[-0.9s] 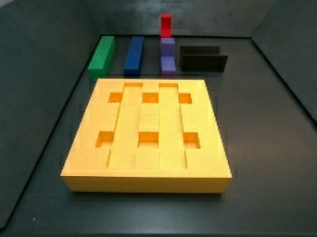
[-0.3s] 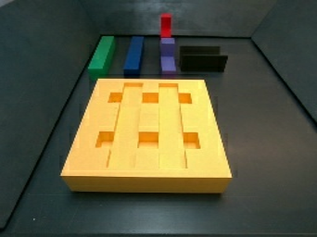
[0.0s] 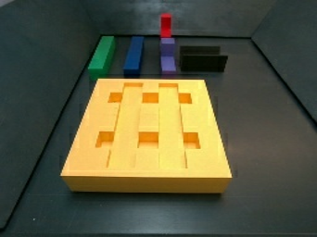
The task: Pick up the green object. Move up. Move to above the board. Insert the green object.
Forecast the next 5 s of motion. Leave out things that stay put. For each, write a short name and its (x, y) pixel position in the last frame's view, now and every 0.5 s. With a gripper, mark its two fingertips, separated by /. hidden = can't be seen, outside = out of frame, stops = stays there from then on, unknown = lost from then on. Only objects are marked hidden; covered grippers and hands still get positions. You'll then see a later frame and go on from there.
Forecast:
green rectangular block: (103, 57) (103, 57) (103, 57) (103, 57) (103, 57) (100, 57) (99, 57) (100, 56) (100, 56) (98, 46) hidden
robot gripper: outside (106, 15)/(141, 16) (91, 34)/(124, 35) (88, 42)/(120, 43) (85, 50)/(116, 52) (90, 55)/(110, 56) (93, 56)/(107, 57) (94, 54)/(108, 55) (94, 54)/(108, 55) (92, 44)/(107, 46) outside

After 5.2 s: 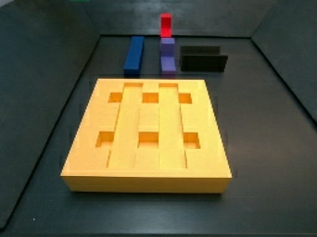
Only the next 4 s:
green rectangular block: hidden hidden hidden hidden hidden (159, 39) (143, 80) (133, 103) (127, 115)
robot gripper: outside outside outside outside outside (144, 33)/(178, 35) (129, 77)/(160, 79) (121, 98)/(148, 100) (115, 108)/(142, 109)

